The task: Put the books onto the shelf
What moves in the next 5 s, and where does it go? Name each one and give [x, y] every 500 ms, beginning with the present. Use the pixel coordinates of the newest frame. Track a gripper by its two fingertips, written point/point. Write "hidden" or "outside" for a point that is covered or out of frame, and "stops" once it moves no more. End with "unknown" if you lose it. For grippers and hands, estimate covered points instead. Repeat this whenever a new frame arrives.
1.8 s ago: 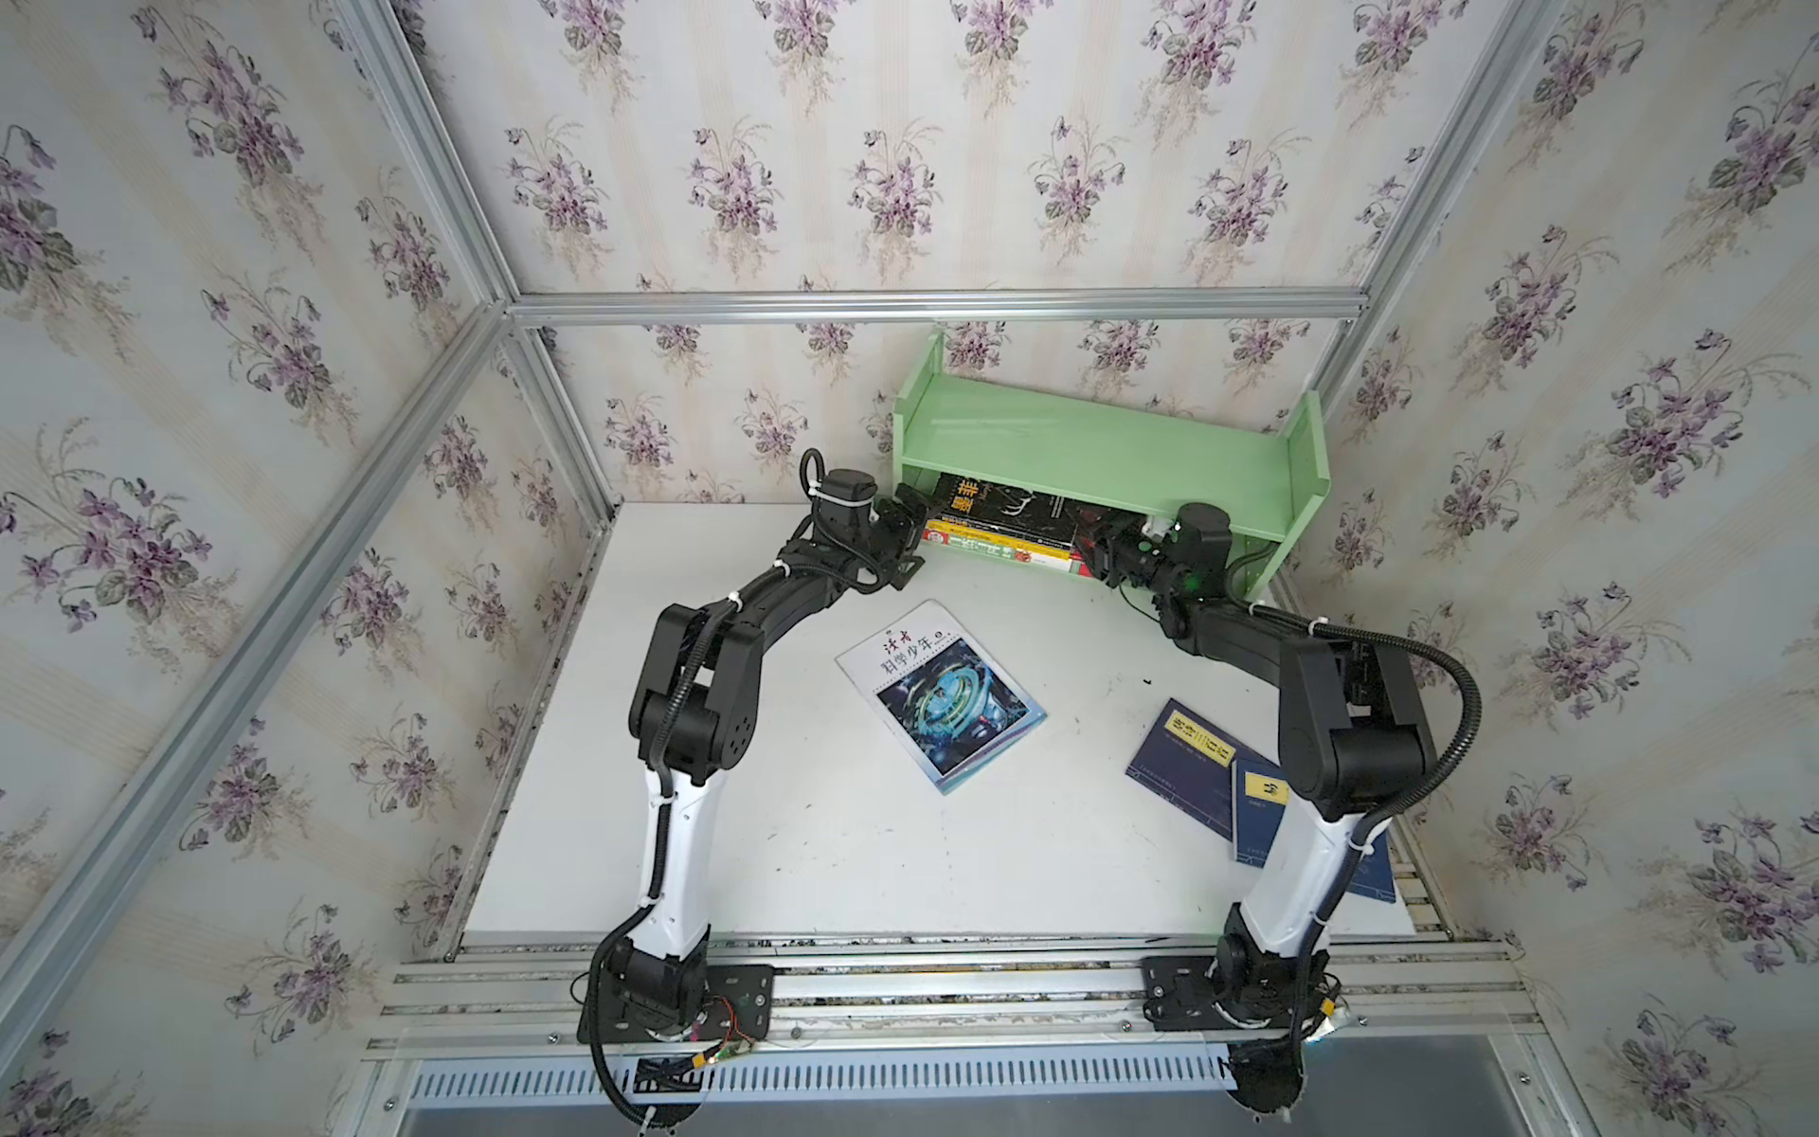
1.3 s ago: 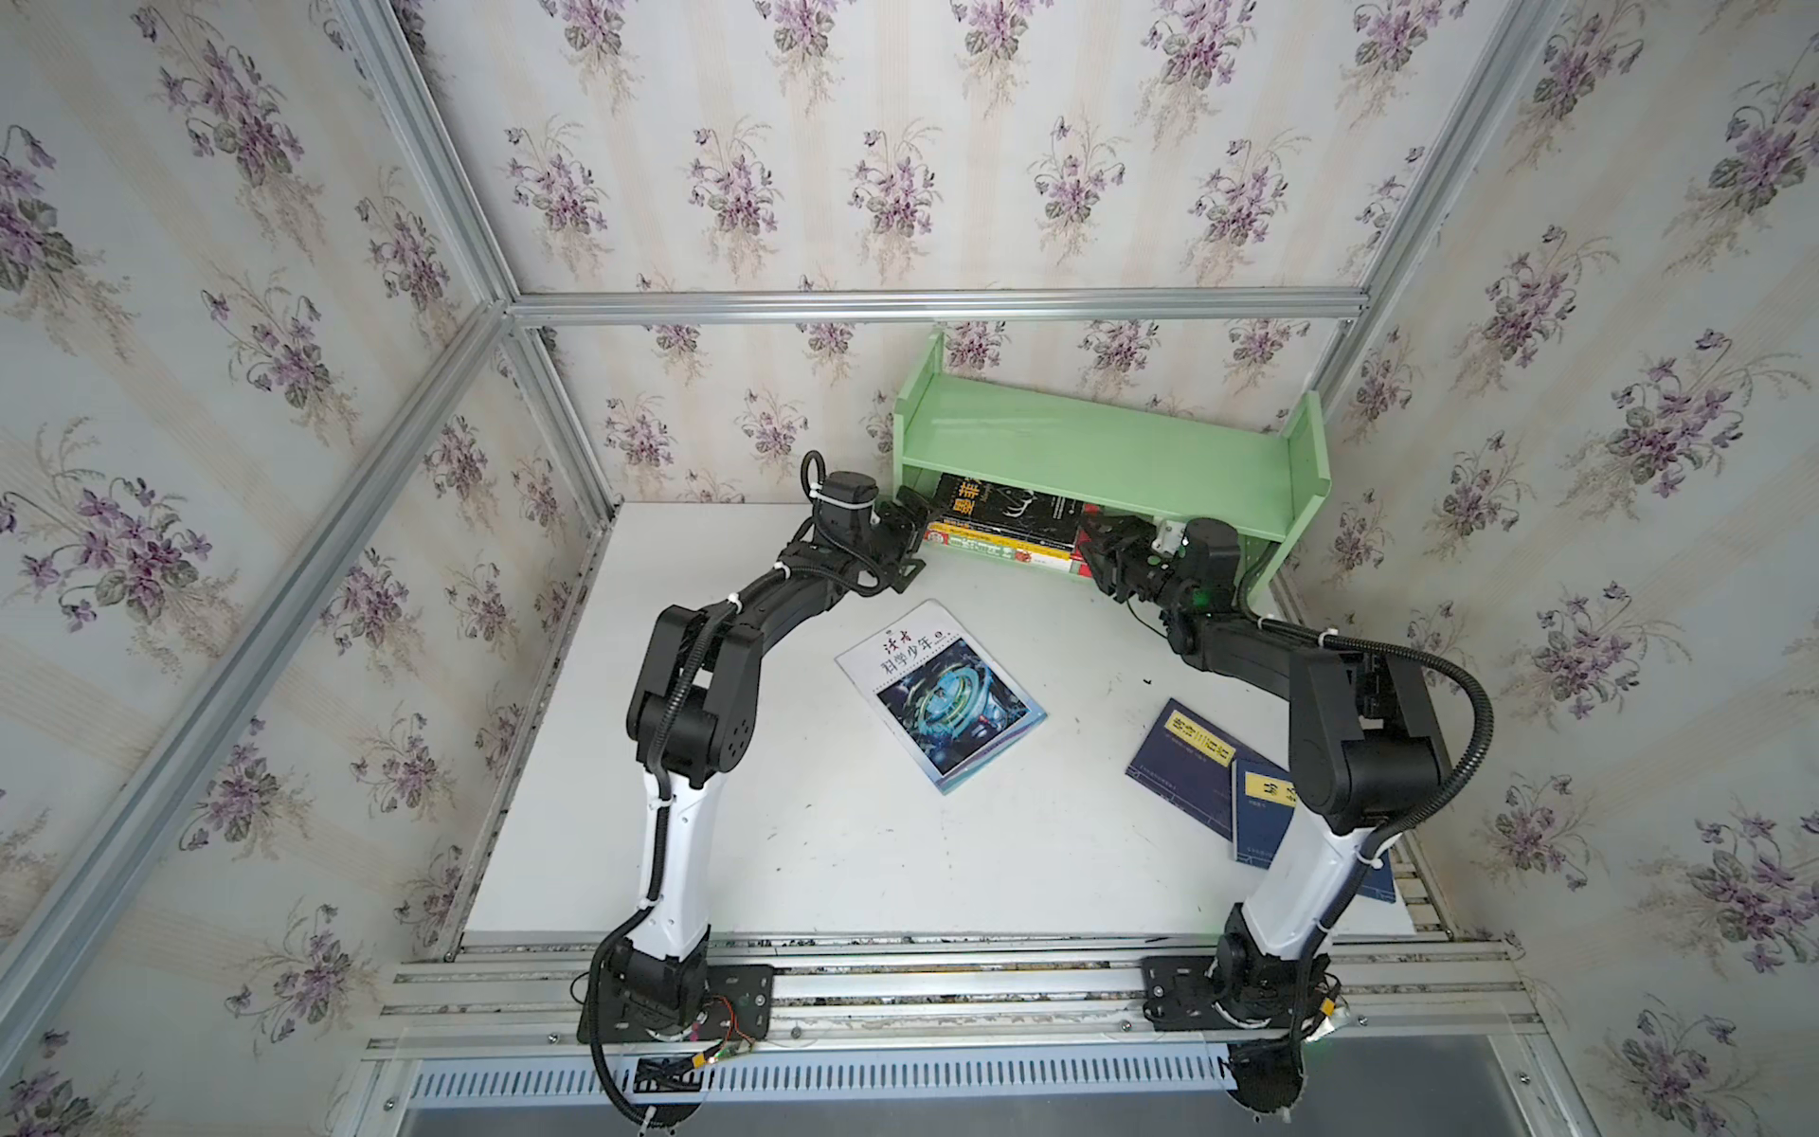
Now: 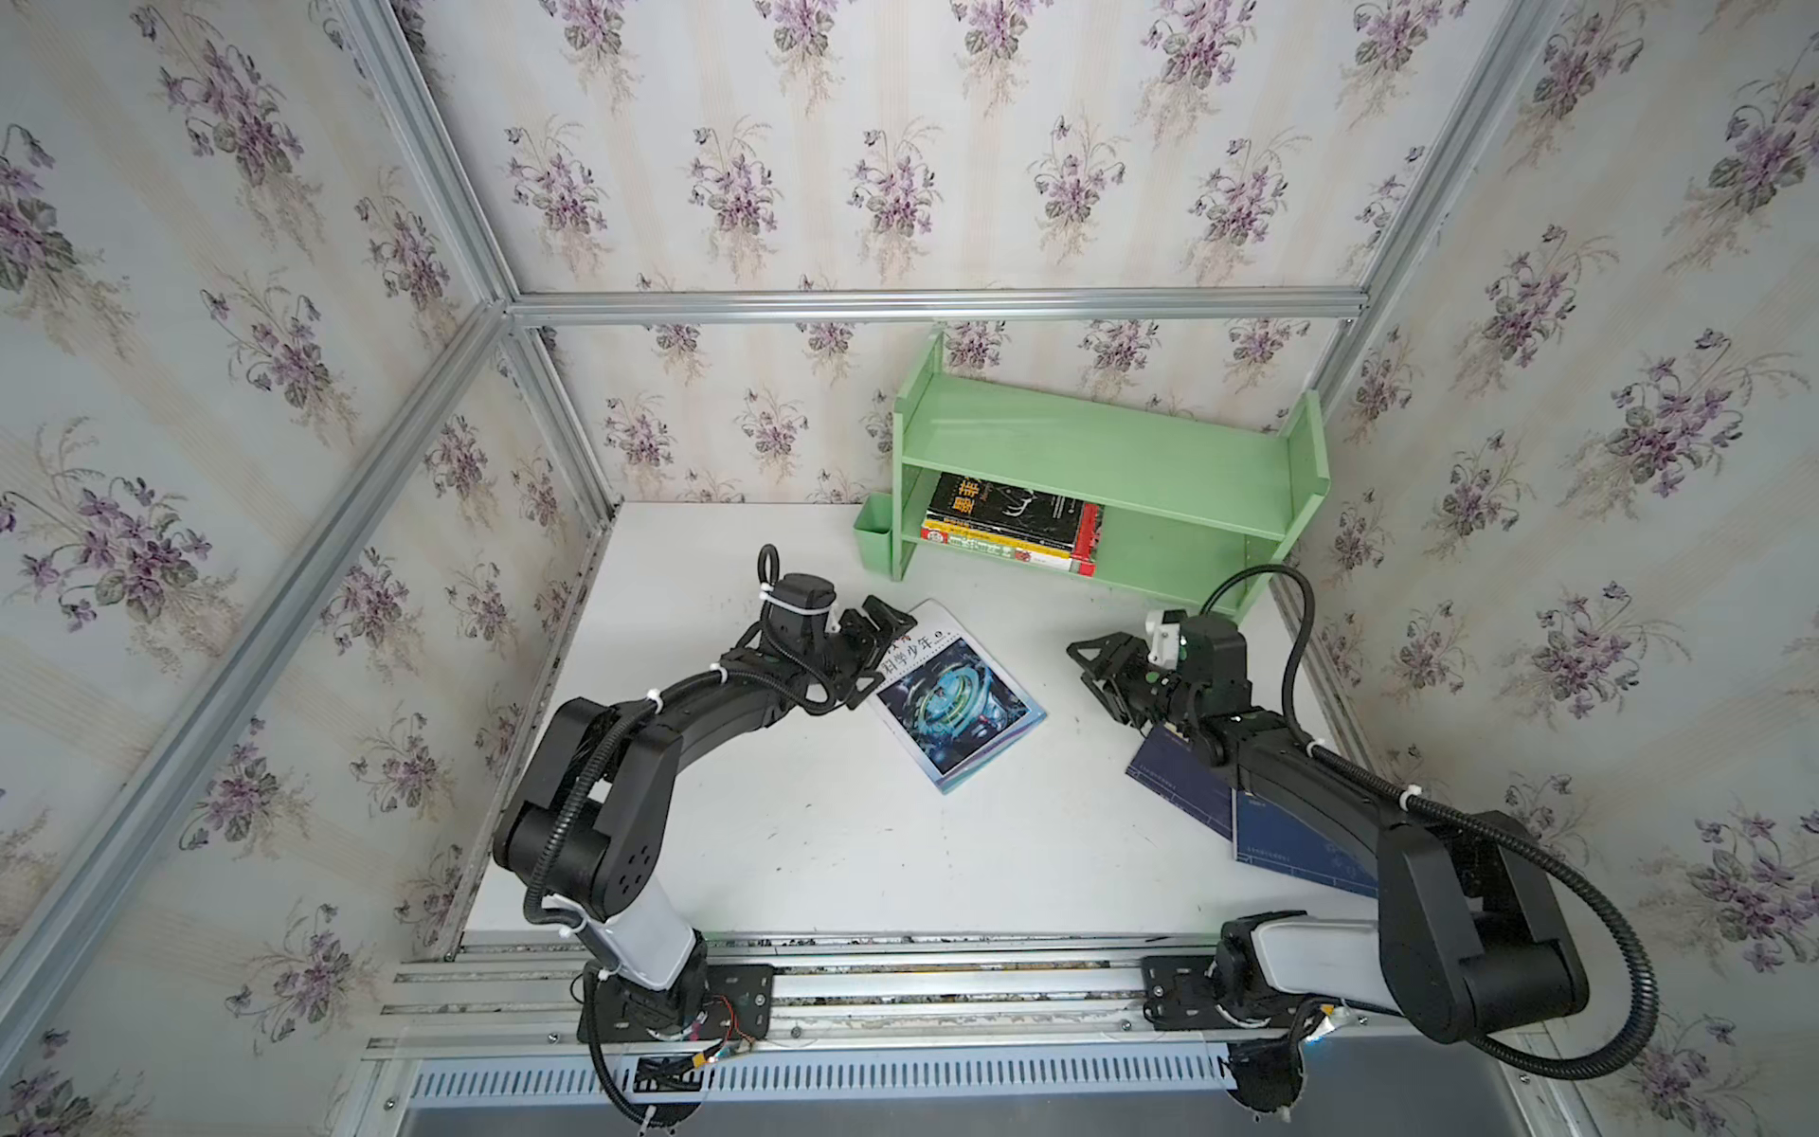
white book with galaxy cover: [941, 691] [941, 691] [949, 682] [958, 671] [955, 668] [949, 659] [921, 591] [881, 495] [959, 316] [1007, 405] [1024, 441]
robot's left gripper: [885, 675]/[915, 624] [876, 726]/[912, 676] [898, 713]/[931, 673] [916, 689]/[929, 671] [925, 683]/[931, 675] [922, 666]/[924, 663] [899, 593]/[901, 590] [868, 498]/[870, 495] [937, 289]/[938, 287] [1015, 418]/[1016, 415] [1002, 472]/[1003, 468]
robot's right gripper: [1067, 649]/[1082, 676] [1029, 673]/[1059, 686] [988, 691]/[1012, 693] [975, 704]/[995, 704] [974, 716]/[992, 716] [973, 681]/[997, 682] [1012, 579]/[1051, 579] [1049, 530]/[1094, 536] [1067, 498]/[1099, 511] [1065, 506]/[1083, 533] [1059, 504]/[1067, 533]

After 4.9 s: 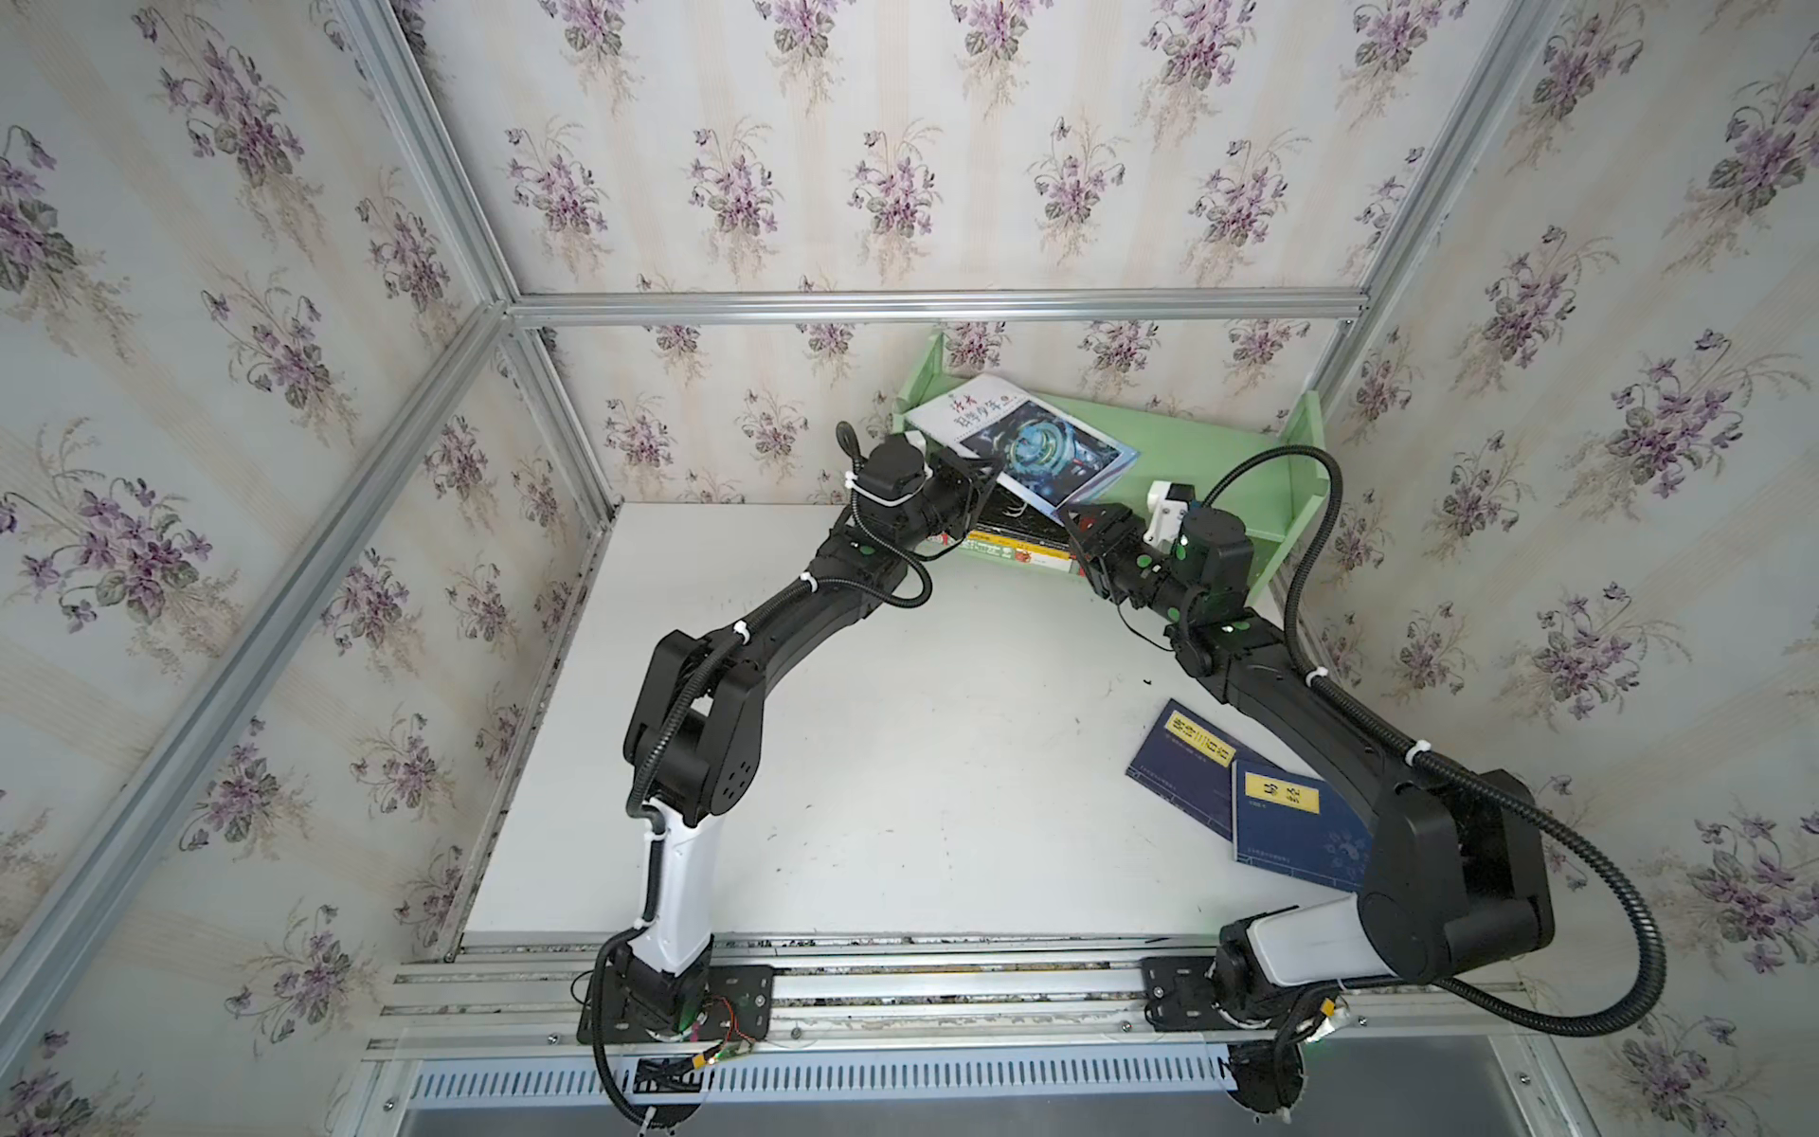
white book with galaxy cover: [1020, 443] [1041, 431] [1053, 422] [1033, 428] [1012, 435] stops
robot's left gripper: [1002, 464]/[1003, 461] [1002, 474]/[1003, 466] [937, 499]/[953, 450] [854, 533]/[877, 487] [858, 513]/[887, 466] [889, 495]/[919, 449] stops
robot's right gripper: [1061, 508]/[1071, 538] [1053, 501]/[1054, 508] [1094, 458]/[1094, 462] [1076, 467]/[1076, 470] [1082, 471]/[1083, 475] [1085, 461]/[1085, 465] [1083, 457]/[1083, 460] [1082, 459]/[1083, 462] [1083, 459]/[1083, 463] [1093, 455]/[1103, 478] [1094, 458]/[1104, 476]

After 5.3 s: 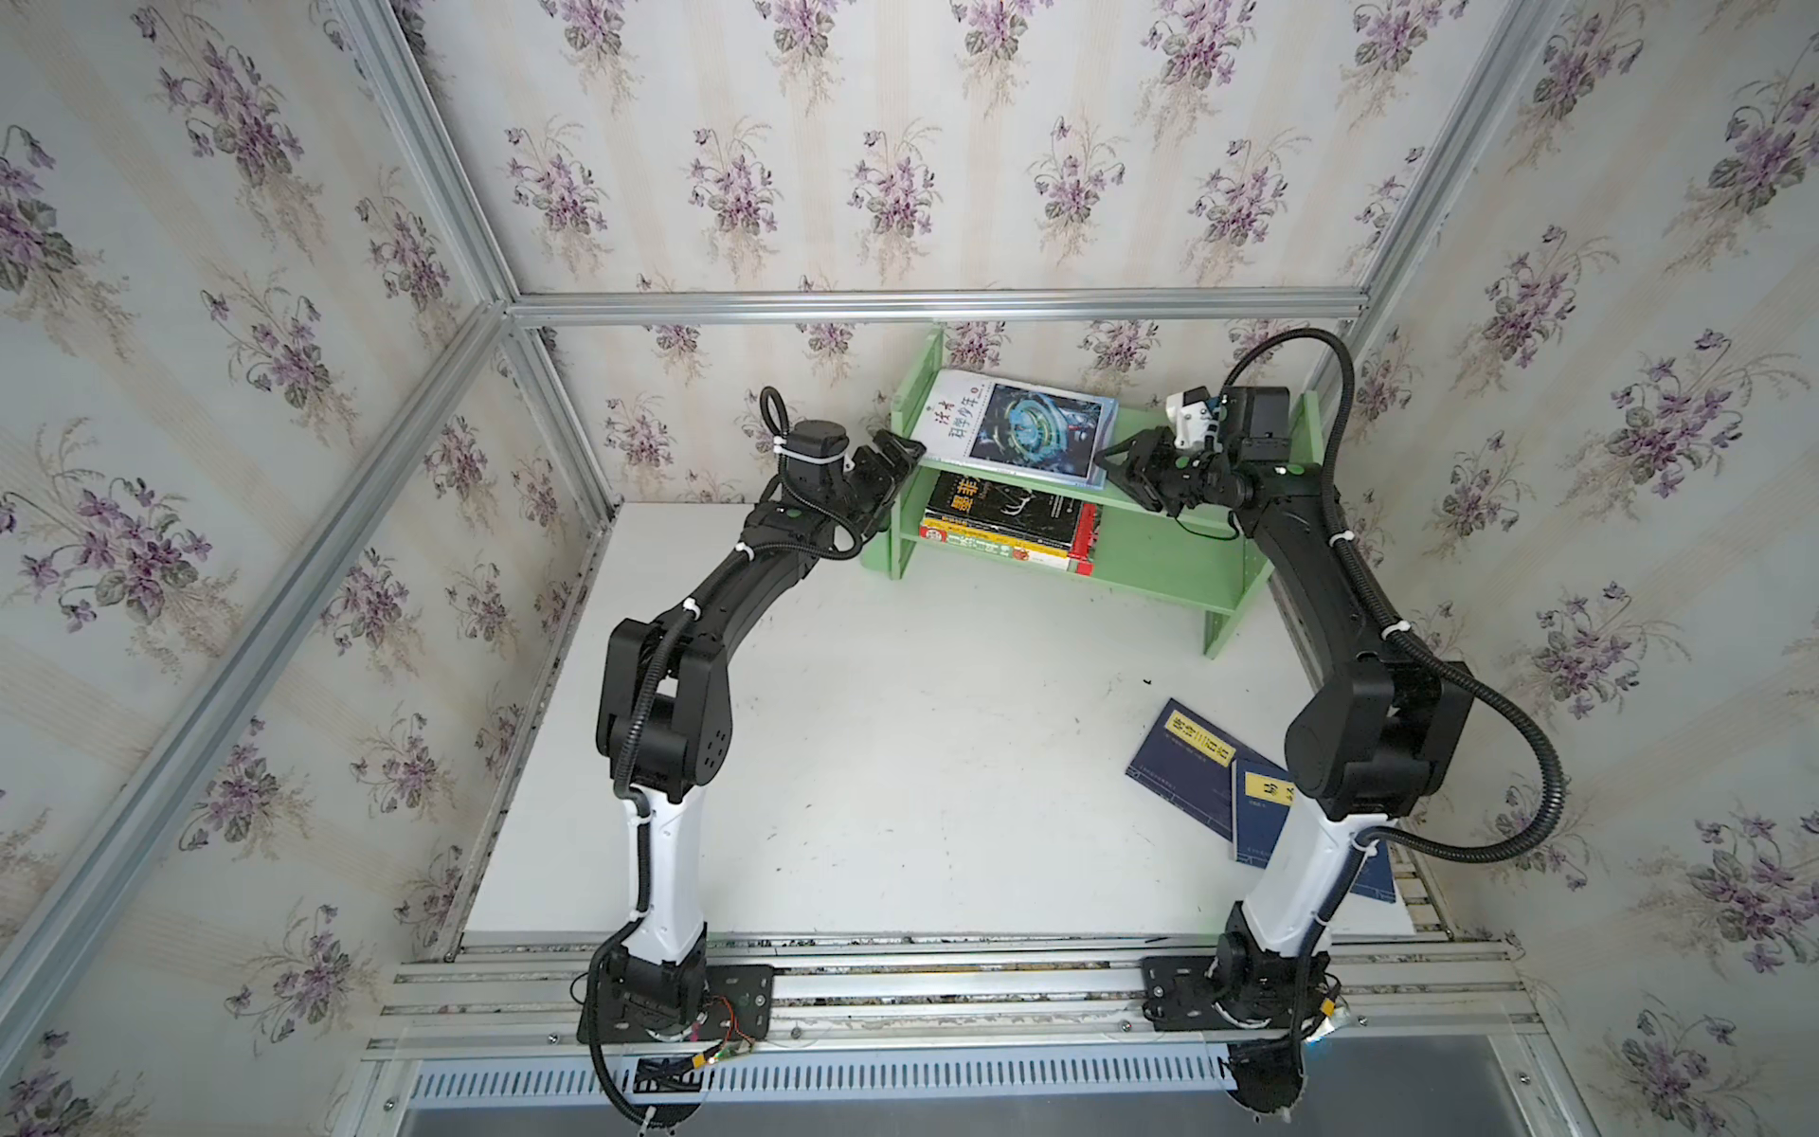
robot's left gripper: [893, 499]/[922, 451] [892, 500]/[921, 451] [890, 502]/[920, 453] [895, 499]/[925, 450] [896, 499]/[926, 451] [894, 489]/[927, 444] [894, 511]/[929, 479] [975, 601]/[1027, 596] [993, 639]/[1049, 647] stops
robot's right gripper: [1098, 458]/[1111, 475] [1097, 462]/[1112, 476] [1092, 471]/[1103, 478] [1092, 476]/[1102, 482] [1093, 479]/[1104, 485] [1099, 476]/[1125, 488] [1130, 506]/[1179, 520] [1242, 642]/[1300, 697] [1345, 749]/[1395, 821] [1338, 783]/[1393, 844] [1319, 770]/[1358, 826]

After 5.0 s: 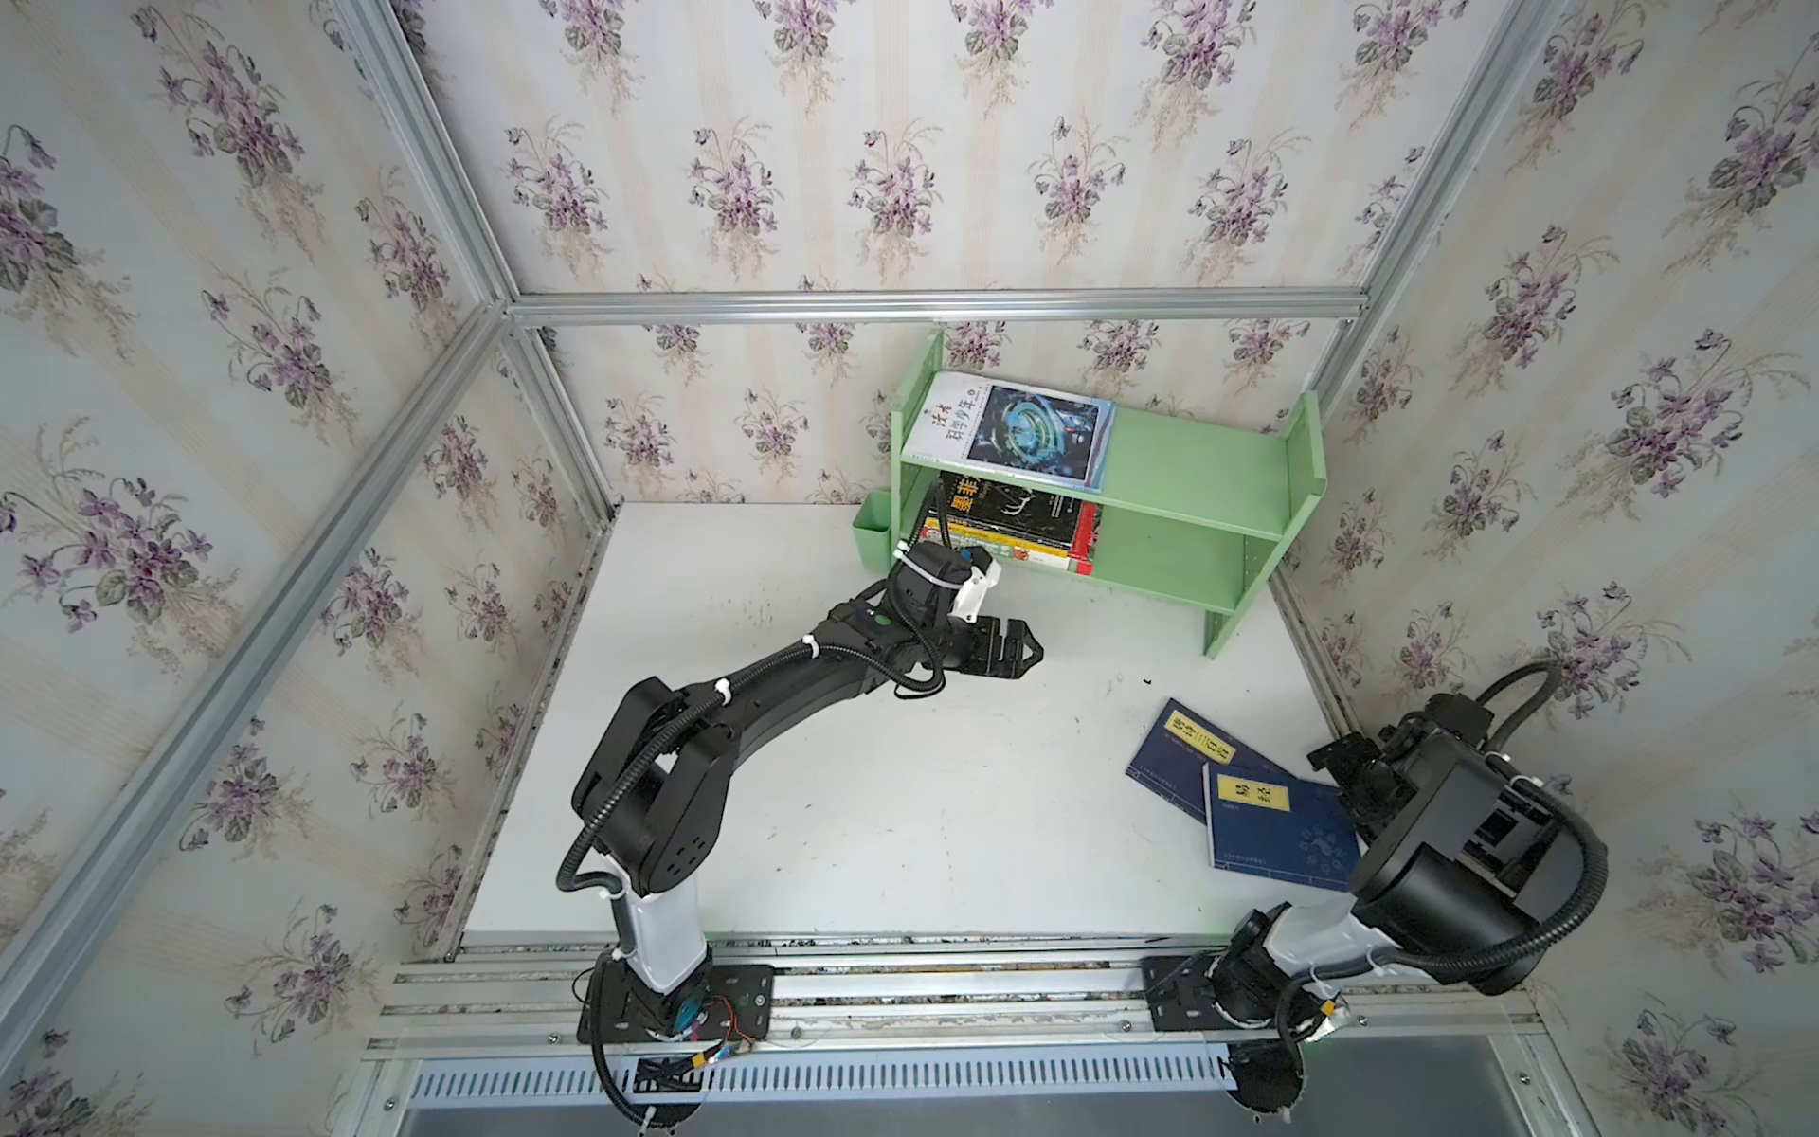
blue book with short yellow label: [1285, 827] [1265, 834] [1251, 832] [1201, 802] [1154, 766] [1131, 745] [1127, 745] [1101, 748] [1045, 747] [1007, 748] [992, 754]
navy book with long yellow label: [1205, 770] [1205, 770] [1205, 770] [1202, 764] [1191, 758] [1182, 756] [1182, 756] [1174, 754] [1151, 748] [1128, 748] [1128, 748]
robot's left gripper: [983, 650]/[1041, 655] [990, 665]/[1046, 672] [1048, 706]/[1100, 734] [1058, 738]/[1108, 766] [1018, 718]/[1074, 735] [995, 693]/[1052, 692] [1001, 697]/[1056, 685] [994, 710]/[1049, 692] [979, 720]/[1031, 693] [985, 677]/[1032, 647] [949, 713]/[995, 683]
robot's right gripper: [1317, 770]/[1354, 827] [1304, 788]/[1354, 860] [1280, 803]/[1323, 877] [1230, 795]/[1266, 855] [1124, 759]/[1157, 808] [1122, 691]/[1180, 738] [1135, 701]/[1195, 734] [1101, 709]/[1137, 734] [1056, 708]/[1081, 728] [1032, 733]/[1059, 751] [1034, 739]/[1063, 757]

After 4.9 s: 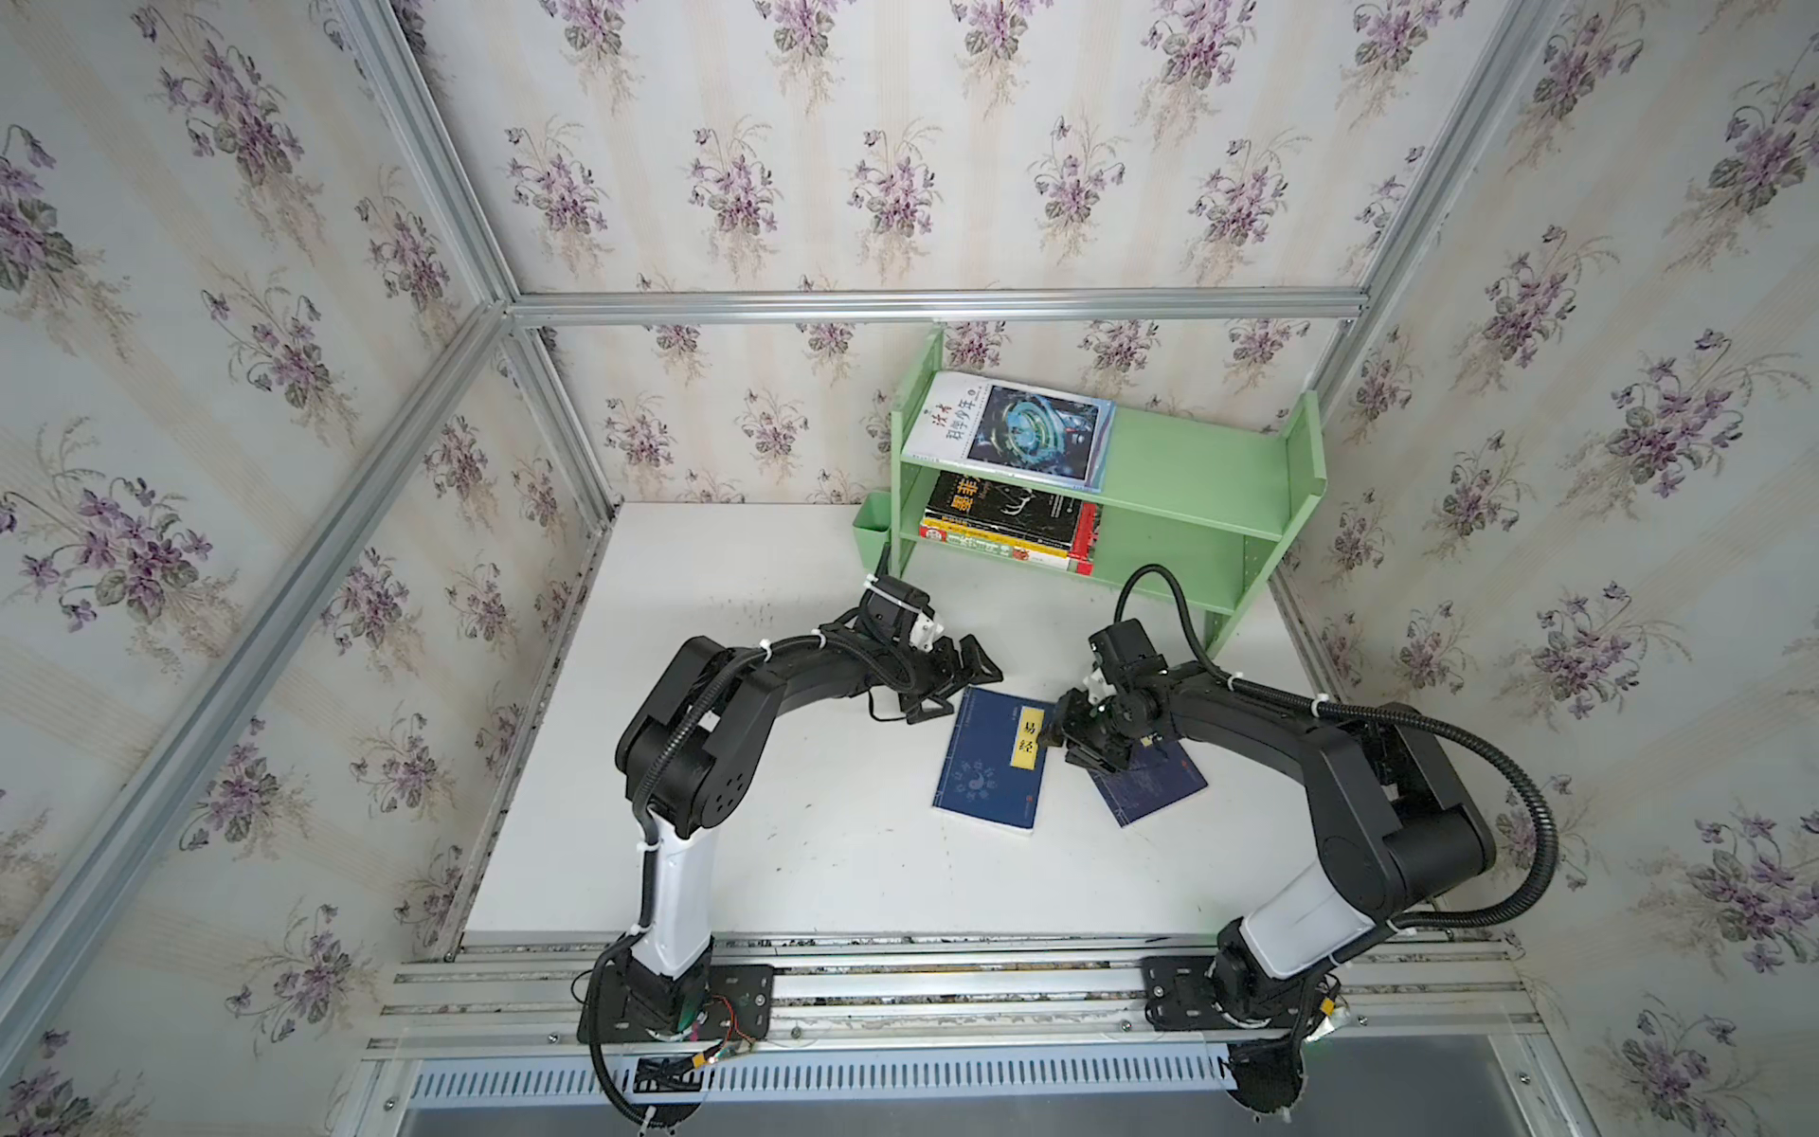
blue book with short yellow label: [995, 756] [984, 747] [954, 731] [873, 699] stops
robot's left gripper: [955, 708]/[1001, 677] [957, 716]/[1002, 690] [994, 686]/[1020, 668] [951, 668]/[980, 646] [831, 673]/[873, 642] [792, 701]/[843, 672] [814, 689]/[859, 665] [832, 691]/[865, 666] [860, 695]/[874, 664] [855, 701]/[865, 687] [855, 709]/[859, 704]
robot's right gripper: [1039, 741]/[1067, 759] [1026, 743]/[1050, 757] [1001, 734]/[1019, 746] [997, 720]/[1017, 734] [963, 671]/[1003, 690] [896, 675]/[936, 686] [887, 692]/[914, 695] [896, 693]/[915, 693] [884, 692]/[901, 693] [881, 690]/[899, 690] [902, 688]/[926, 692]

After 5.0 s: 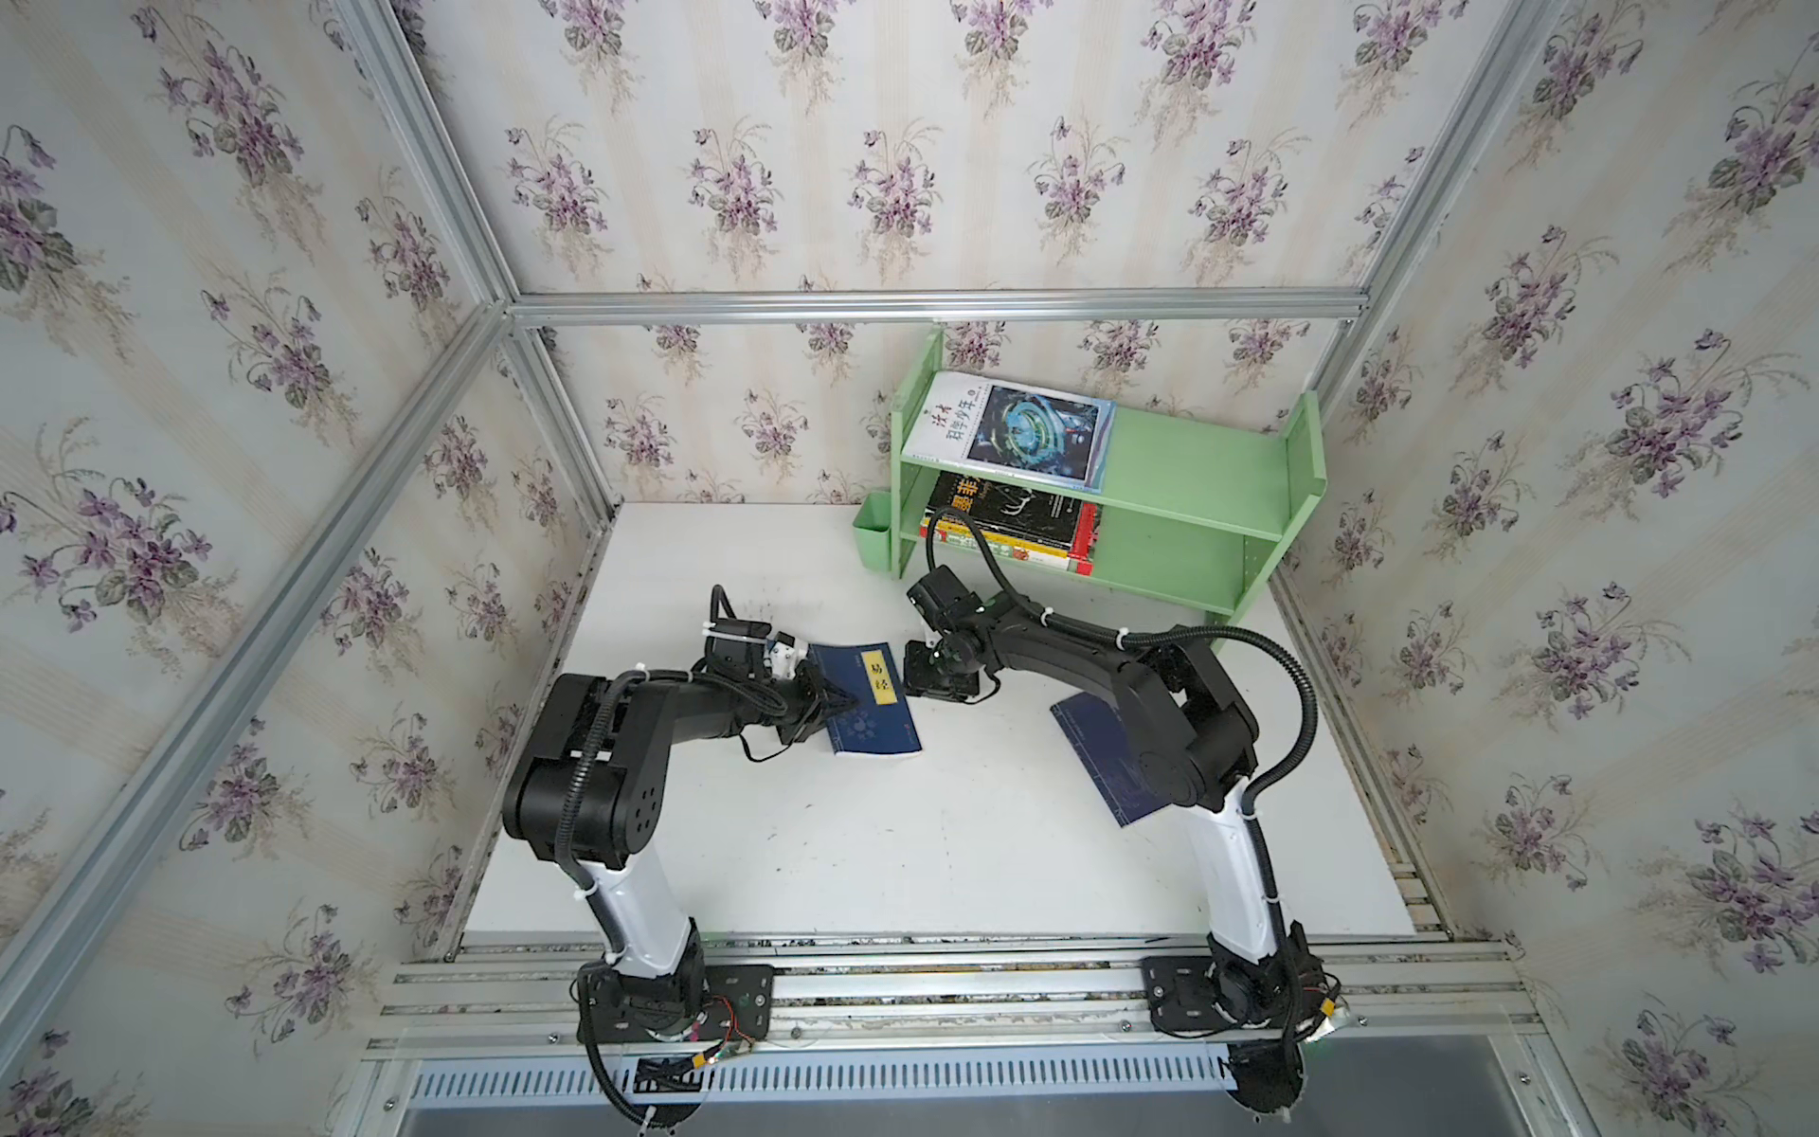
blue book with short yellow label: [864, 696] [858, 651] [871, 529] [910, 428] [938, 377] [946, 369] [949, 373] [942, 379] [965, 388] [951, 404] [944, 406]
robot's left gripper: [855, 708]/[859, 704] [852, 659]/[856, 655] [859, 531]/[862, 529] [901, 439]/[904, 435] [938, 381]/[938, 376] [940, 376]/[940, 370] [942, 383]/[942, 377] [934, 402]/[934, 376] [911, 422]/[912, 393] [906, 420]/[906, 415] [900, 418]/[900, 414]
robot's right gripper: [903, 688]/[928, 691] [923, 627]/[955, 638] [1012, 522]/[1043, 538] [1013, 504]/[1043, 528] [992, 455]/[1003, 476] [984, 434]/[988, 451] [961, 428]/[962, 439] [967, 431]/[967, 435] [1003, 439]/[1001, 444] [1006, 462]/[1005, 480] [989, 466]/[989, 481]

